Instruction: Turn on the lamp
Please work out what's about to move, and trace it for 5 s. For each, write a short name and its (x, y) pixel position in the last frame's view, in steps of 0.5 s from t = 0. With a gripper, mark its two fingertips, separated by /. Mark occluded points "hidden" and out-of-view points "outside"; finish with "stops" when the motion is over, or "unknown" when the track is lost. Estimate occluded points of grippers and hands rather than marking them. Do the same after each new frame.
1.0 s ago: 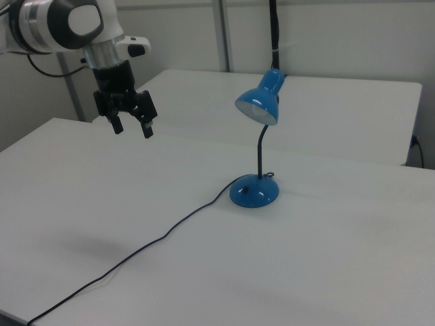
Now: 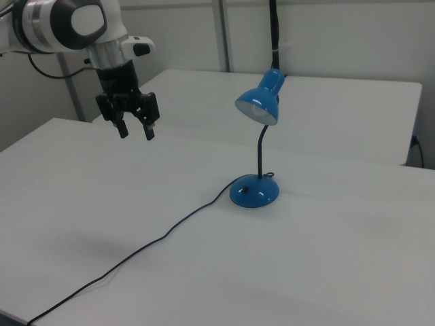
gripper: (152, 137)/(126, 136) (143, 140)/(136, 139) (142, 140)/(142, 140) (159, 145)/(159, 144) (189, 158)/(189, 158) (205, 180)/(205, 180) (220, 192)/(219, 192) (231, 189)/(231, 189) (241, 186)/(241, 185) (245, 185)/(245, 185) (248, 185)/(248, 185)

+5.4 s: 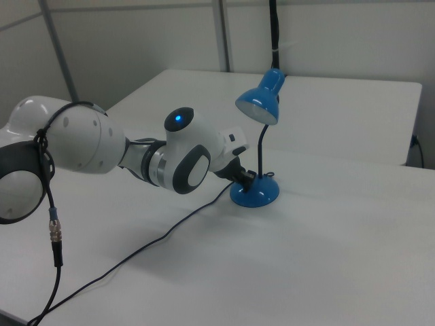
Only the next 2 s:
gripper: (249, 186)/(249, 186) (251, 185)/(251, 185) (225, 179)/(225, 179) (169, 164)/(168, 164) (140, 143)/(128, 142)

